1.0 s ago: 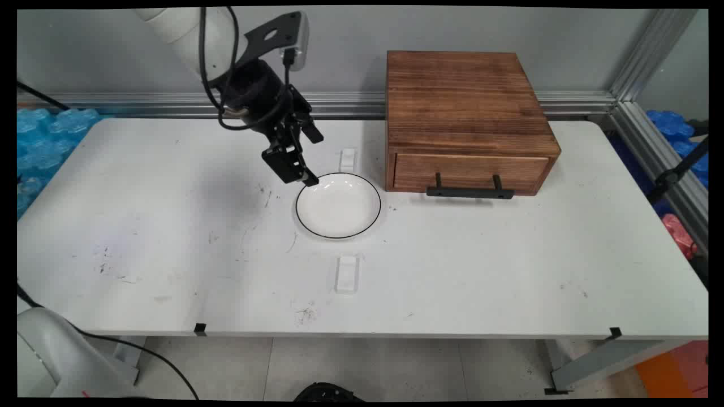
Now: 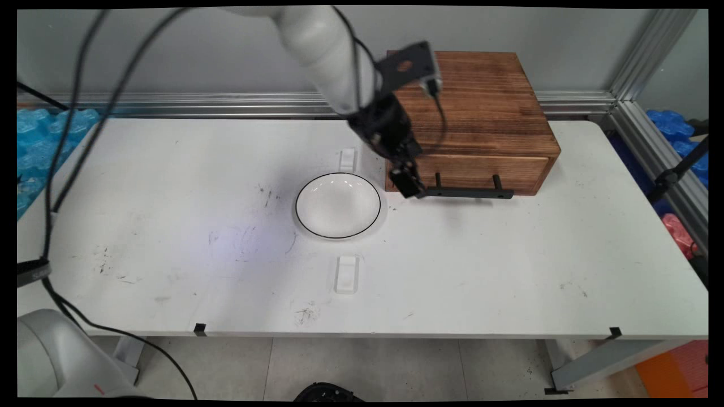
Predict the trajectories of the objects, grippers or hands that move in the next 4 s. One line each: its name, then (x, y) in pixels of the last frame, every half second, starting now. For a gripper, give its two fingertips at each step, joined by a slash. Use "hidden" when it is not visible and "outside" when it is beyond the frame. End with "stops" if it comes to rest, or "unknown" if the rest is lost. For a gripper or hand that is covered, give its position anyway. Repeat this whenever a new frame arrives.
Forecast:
wooden drawer with black handle: (459, 131) (459, 131) (459, 131) (459, 132) (459, 132) (464, 148) (469, 172) (475, 197) (480, 218)
black robot gripper: (416, 194)/(420, 154) (452, 212)/(447, 174) (465, 224)/(459, 183) (468, 229)/(463, 187) (472, 234)/(466, 190) (469, 258)/(464, 211) (466, 295)/(462, 244) (472, 333)/(466, 279) (478, 367)/(472, 309)

